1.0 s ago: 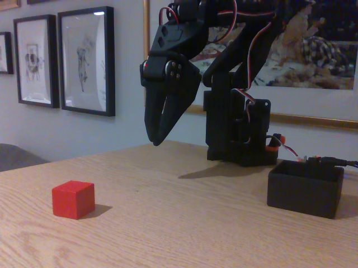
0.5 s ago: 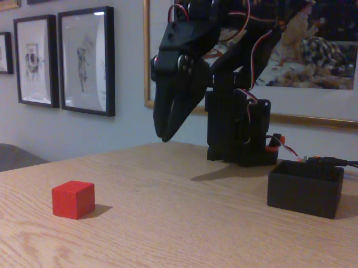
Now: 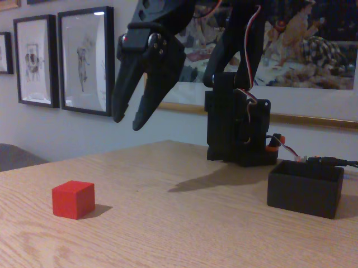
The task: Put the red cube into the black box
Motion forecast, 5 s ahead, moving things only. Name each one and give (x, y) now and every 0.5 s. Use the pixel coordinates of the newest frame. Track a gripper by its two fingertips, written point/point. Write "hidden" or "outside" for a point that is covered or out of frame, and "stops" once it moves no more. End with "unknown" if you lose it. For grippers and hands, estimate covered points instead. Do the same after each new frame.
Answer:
red cube: (73, 199) (73, 199) (73, 199) (73, 199) (73, 200) (76, 197) (86, 185) (142, 116) (266, 94) (322, 125) (310, 160)
black robot gripper: (117, 122)/(136, 130) (75, 140)/(105, 147) (60, 161)/(93, 164) (59, 176)/(92, 176) (61, 192)/(93, 187) (59, 200)/(90, 190) (72, 194)/(98, 183) (133, 124)/(149, 116) (269, 101)/(263, 98) (331, 136)/(309, 127) (320, 165)/(300, 154)

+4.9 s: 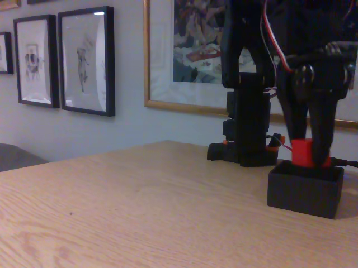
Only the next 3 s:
red cube: (311, 154) (305, 188) stops
black robot gripper: (319, 165)/(300, 153) (326, 168)/(298, 157) (259, 160)/(253, 154) (172, 142)/(180, 143) (152, 138)/(159, 142) (151, 141)/(158, 145) (150, 145)/(158, 149)

